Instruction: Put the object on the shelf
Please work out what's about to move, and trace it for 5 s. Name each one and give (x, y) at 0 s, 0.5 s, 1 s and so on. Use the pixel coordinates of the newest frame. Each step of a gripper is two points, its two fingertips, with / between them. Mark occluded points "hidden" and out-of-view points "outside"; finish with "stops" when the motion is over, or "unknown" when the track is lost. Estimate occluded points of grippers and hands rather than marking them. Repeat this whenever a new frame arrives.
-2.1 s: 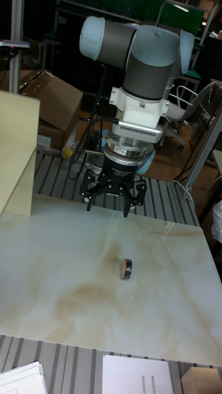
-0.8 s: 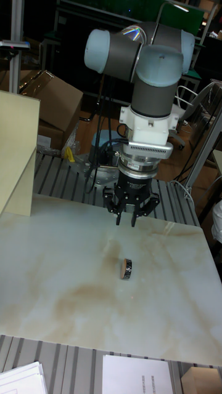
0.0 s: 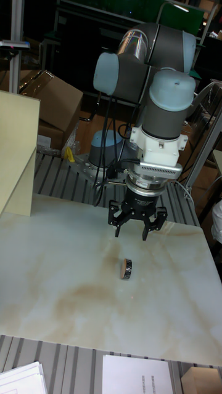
black tape roll with orange label: (127, 269) (127, 269) (127, 269) (127, 269) (127, 269) (126, 269) (126, 262) (128, 255) (121, 236) (114, 218) (98, 195)
black two-finger gripper: (117, 236)/(144, 240) (119, 239)/(145, 241) (119, 253)/(146, 255) (116, 265)/(142, 267) (114, 268)/(137, 270) (119, 270)/(133, 272) (123, 263)/(131, 264) (125, 256)/(134, 256) (119, 237)/(127, 237) (112, 218)/(120, 219) (96, 194)/(104, 195)

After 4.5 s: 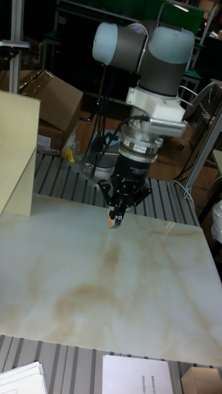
black tape roll with orange label: (114, 218) (98, 195) (80, 177) (65, 167) (53, 160) (39, 154) (20, 148) (5, 147) hidden hidden (0, 160)
black two-finger gripper: (112, 218)/(120, 219) (96, 194)/(104, 195) (77, 176)/(86, 177) (62, 166)/(72, 167) (49, 158)/(60, 160) (34, 153)/(45, 154) (15, 147)/(26, 148) (4, 146)/(10, 147) (0, 143)/(8, 144) (0, 140)/(13, 142) (0, 138)/(14, 140)

